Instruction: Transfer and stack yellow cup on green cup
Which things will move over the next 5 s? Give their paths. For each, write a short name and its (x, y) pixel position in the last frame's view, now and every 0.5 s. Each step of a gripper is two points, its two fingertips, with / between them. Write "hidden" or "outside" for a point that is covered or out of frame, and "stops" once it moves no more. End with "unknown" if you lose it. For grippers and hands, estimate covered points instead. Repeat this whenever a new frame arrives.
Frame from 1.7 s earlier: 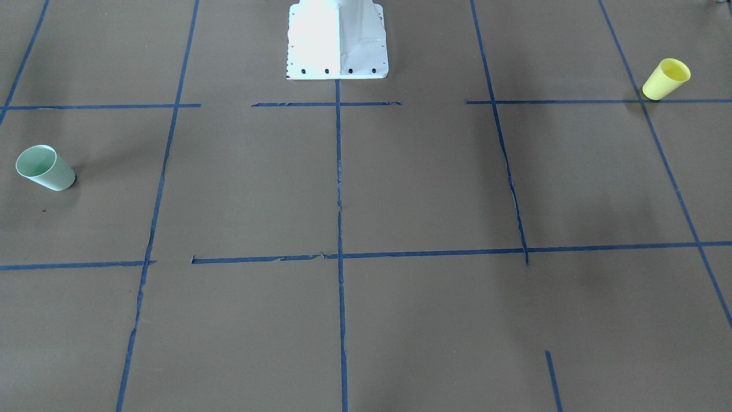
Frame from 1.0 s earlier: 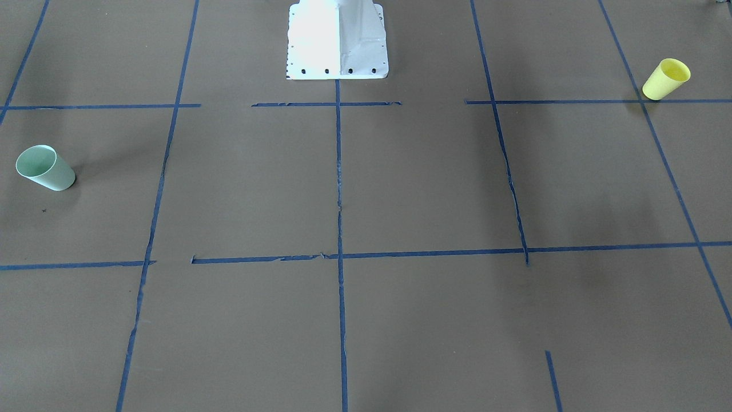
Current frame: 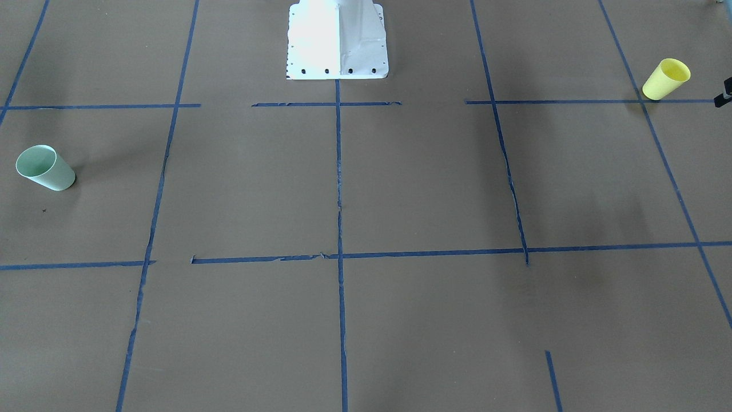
robot's left gripper: outside/(717, 103) (720, 109)/(688, 110) (692, 109)/(660, 123) (662, 108)/(634, 133) (637, 104)/(620, 136) (630, 70)/(631, 106) (642, 66)/(653, 98) (648, 62)/(664, 91) (646, 71)/(665, 99) (646, 72)/(666, 98) (651, 68)/(673, 93)

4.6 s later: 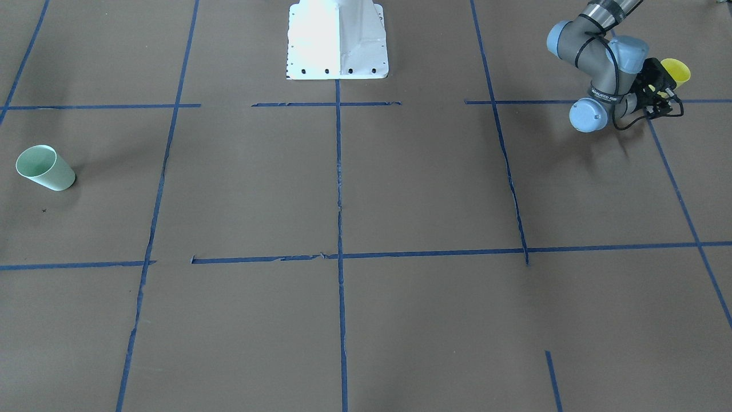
yellow cup: (666, 79) (666, 79) (667, 79) (669, 78) (671, 77) (682, 79) (696, 90) (686, 129) (675, 168) (638, 197) (569, 217)
robot's left gripper: (647, 71)/(668, 97) (652, 68)/(674, 93) (652, 69)/(675, 93) (656, 70)/(677, 91) (658, 70)/(676, 89) (667, 67)/(682, 85) (698, 80)/(709, 102) (716, 113)/(719, 137) (703, 167)/(694, 190) (664, 202)/(641, 222) (602, 233)/(569, 244)

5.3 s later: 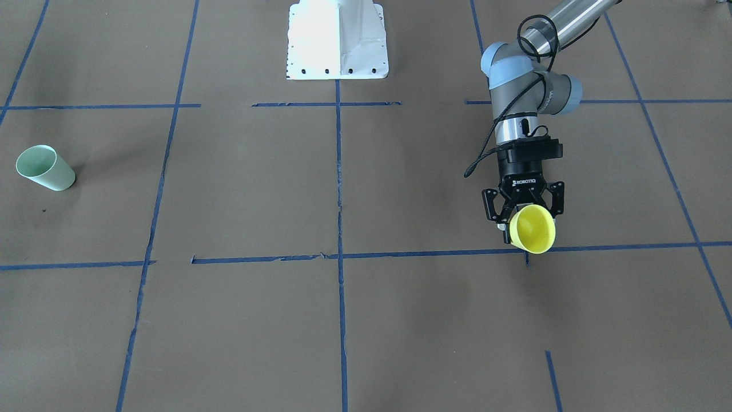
yellow cup: (531, 228) (482, 212) (429, 179) (374, 136) (367, 130) (362, 127) (359, 124) (356, 121) (354, 118) (351, 116) (349, 114)
robot's left gripper: (549, 241)/(515, 245) (474, 225)/(441, 215) (405, 193)/(377, 173) (374, 160)/(353, 134) (370, 155)/(352, 131) (368, 154)/(353, 131) (360, 148)/(343, 125) (358, 146)/(342, 123) (355, 142)/(339, 119) (352, 139)/(336, 117) (350, 138)/(334, 115)
robot's right gripper: outside outside (2, 109)/outside (71, 122)/(29, 152) (200, 113)/(162, 143) (282, 105)/(241, 130) (325, 110)/(282, 131) (339, 106)/(297, 126) (342, 110)/(300, 129) (350, 119)/(310, 136) (353, 117)/(318, 132)

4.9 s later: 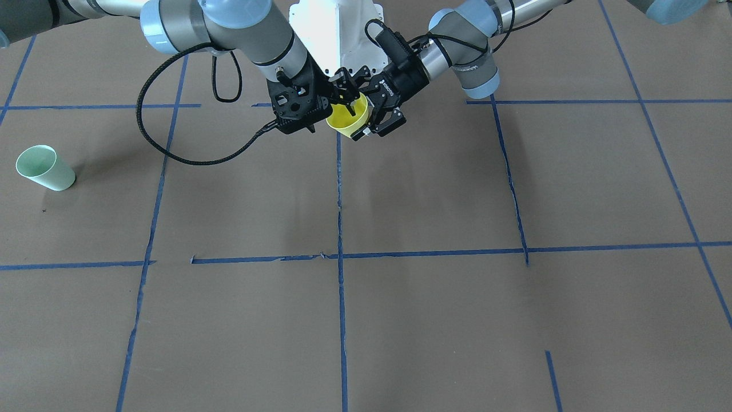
yellow cup: (349, 114) (349, 114) (343, 117) (323, 131) (304, 144) (226, 158) (130, 163) (40, 160) (32, 156) (24, 151) (18, 147)
robot's right gripper: (354, 116)/(316, 132) (344, 123)/(330, 129) (337, 127)/(335, 128) (331, 131)/(329, 131) (293, 152)/(291, 152) (189, 167)/(187, 167) (83, 164)/(81, 163) (7, 158)/(5, 157) outside stops

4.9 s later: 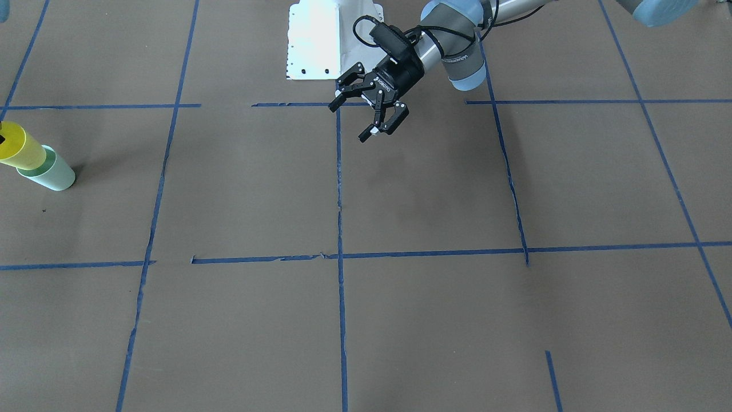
yellow cup: (17, 147) (26, 153) (35, 160) stops
robot's left gripper: (358, 140)/(330, 112) (358, 140)/(329, 112) (358, 140)/(330, 112) (384, 172)/(350, 149) (462, 236)/(419, 218) (582, 261)/(530, 250) (721, 241)/(660, 228) outside outside outside outside
robot's right gripper: outside outside outside (8, 147)/outside outside outside outside outside outside outside outside

